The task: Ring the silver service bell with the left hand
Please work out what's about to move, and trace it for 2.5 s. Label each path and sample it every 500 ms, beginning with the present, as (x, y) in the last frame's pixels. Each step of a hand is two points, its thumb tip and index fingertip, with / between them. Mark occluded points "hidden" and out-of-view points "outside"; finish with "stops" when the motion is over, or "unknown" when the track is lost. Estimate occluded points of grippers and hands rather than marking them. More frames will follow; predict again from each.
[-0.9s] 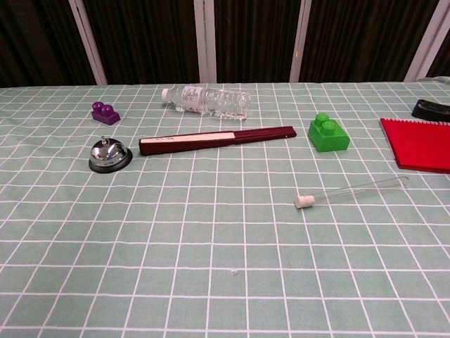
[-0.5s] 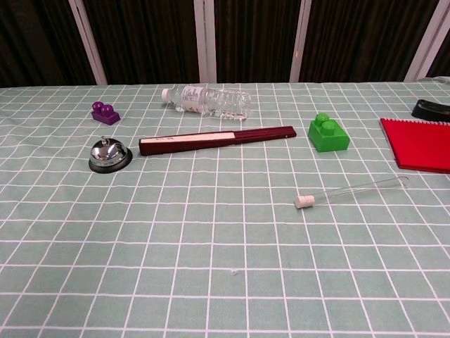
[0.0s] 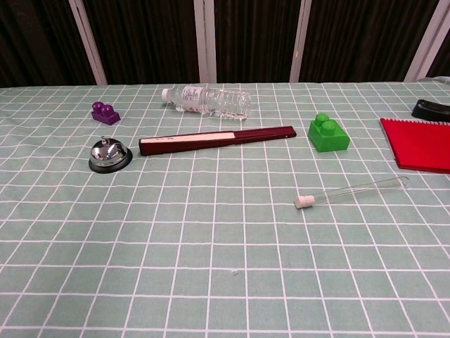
left robot hand: outside (15, 146)/(57, 101) (55, 164)/(90, 124) (81, 174)/(111, 136) (76, 155)/(105, 110) (30, 148)/(63, 70)

